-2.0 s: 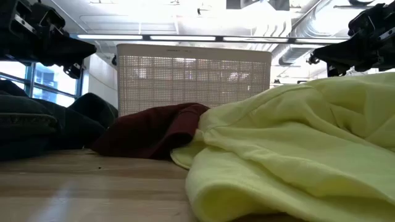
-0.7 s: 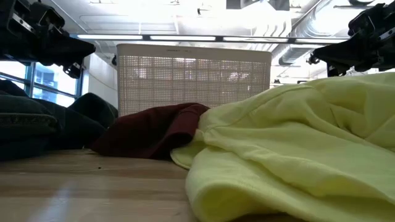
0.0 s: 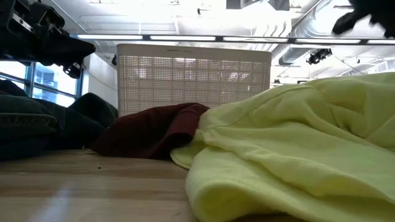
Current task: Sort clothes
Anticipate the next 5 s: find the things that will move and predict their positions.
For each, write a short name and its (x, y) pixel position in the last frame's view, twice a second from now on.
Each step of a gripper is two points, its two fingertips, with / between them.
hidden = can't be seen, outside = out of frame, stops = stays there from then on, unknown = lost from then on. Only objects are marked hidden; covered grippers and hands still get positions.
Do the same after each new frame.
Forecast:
left gripper: (96, 49)/(94, 47) (97, 47)/(95, 44) (98, 44)/(96, 41) (98, 41)/(96, 38) (97, 35)/(95, 32) (94, 30)/(92, 27) (92, 29)/(90, 26) (91, 29)/(89, 26) (92, 29)/(90, 26) (93, 31)/(91, 28) (94, 31)/(92, 28)
right gripper: (332, 33)/(336, 34) outside outside outside (352, 52)/(373, 38) (328, 75)/(354, 69) (312, 113)/(329, 114) (312, 85)/(321, 86) (286, 69)/(294, 70) (242, 84)/(249, 85) (217, 85)/(225, 87)

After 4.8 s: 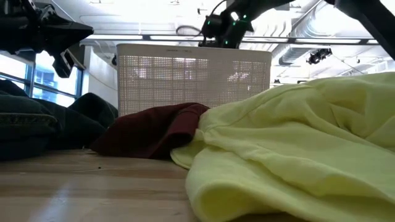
light grey sock: hidden hidden hidden hidden hidden hidden hidden hidden (245, 24) (210, 41) hidden
right gripper: (216, 93)/(222, 94) (220, 74)/(229, 76) (222, 61)/(234, 64) outside outside outside outside (348, 72)/(351, 74) (250, 15)/(256, 17) (210, 50)/(215, 54) (213, 47)/(218, 54)

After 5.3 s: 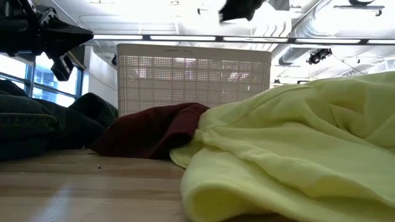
maroon garment: (154, 131) (154, 131) (154, 131) (154, 131) (154, 131) (154, 131) (154, 133) (157, 115) (181, 51) (215, 21) (208, 54)
pale pink garment: hidden hidden hidden hidden hidden hidden hidden (140, 132) (140, 132) (137, 139) (137, 139)
left gripper: (94, 36)/(92, 33) (94, 36)/(92, 33) (93, 30)/(91, 27) (97, 6)/(94, 5) outside outside (146, 105)/(151, 91) (139, 147)/(146, 139) outside outside (179, 26)/(184, 23)
right gripper: (219, 12)/(220, 22) outside (318, 12)/(322, 13) (310, 18)/(314, 18) (296, 21)/(300, 22) (298, 19)/(301, 20) (299, 19)/(303, 20) (300, 19)/(304, 19) stops

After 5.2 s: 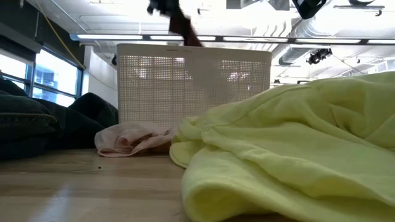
maroon garment: (205, 67) (174, 99) hidden hidden hidden hidden hidden hidden hidden hidden hidden
pale pink garment: (137, 139) (137, 139) (137, 139) (137, 140) (138, 140) (138, 141) (137, 134) (130, 104) hidden hidden hidden
left gripper: (179, 26)/(184, 23) (166, 74)/(172, 73) (156, 86)/(164, 84) (155, 60)/(161, 58) (147, 90)/(153, 88) (140, 120)/(145, 117) (131, 128)/(137, 125) (123, 64)/(133, 62) outside outside (154, 80)/(160, 79)
right gripper: (302, 18)/(306, 19) (302, 18)/(306, 19) (302, 18)/(306, 19) (303, 18)/(306, 19) (305, 16)/(308, 17) (306, 14)/(310, 15) (309, 12)/(313, 13) (314, 9)/(318, 10) stops

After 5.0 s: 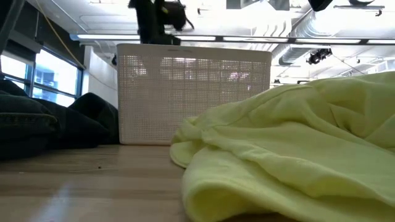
black garment: hidden hidden hidden hidden hidden hidden hidden hidden (299, 52) (245, 76) (240, 76)
yellow sweatshirt: (297, 152) (297, 152) (297, 152) (297, 152) (297, 152) (297, 152) (295, 149) (293, 146) (279, 149) (250, 161) (244, 163)
left gripper: (154, 80)/(160, 79) (156, 87)/(163, 85) (157, 94)/(165, 91) (156, 54)/(162, 52) outside outside outside outside outside outside outside
right gripper: (314, 10)/(318, 11) (315, 11)/(318, 12) (315, 12)/(319, 13) (315, 12)/(318, 12) (365, 15)/(370, 15) (353, 83)/(362, 85) outside outside outside outside outside

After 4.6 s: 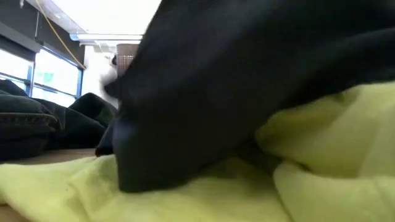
black garment: (235, 80) (242, 75) (242, 75) (242, 75) (242, 75) (239, 67) (235, 57) (223, 40) (203, 30) (202, 66) (184, 88)
yellow sweatshirt: (244, 163) (244, 163) (244, 163) (244, 163) (244, 163) (245, 159) (246, 154) (247, 149) stops
right gripper: outside outside outside outside (238, 40)/(246, 42) outside outside outside outside outside (181, 48)/(186, 51)

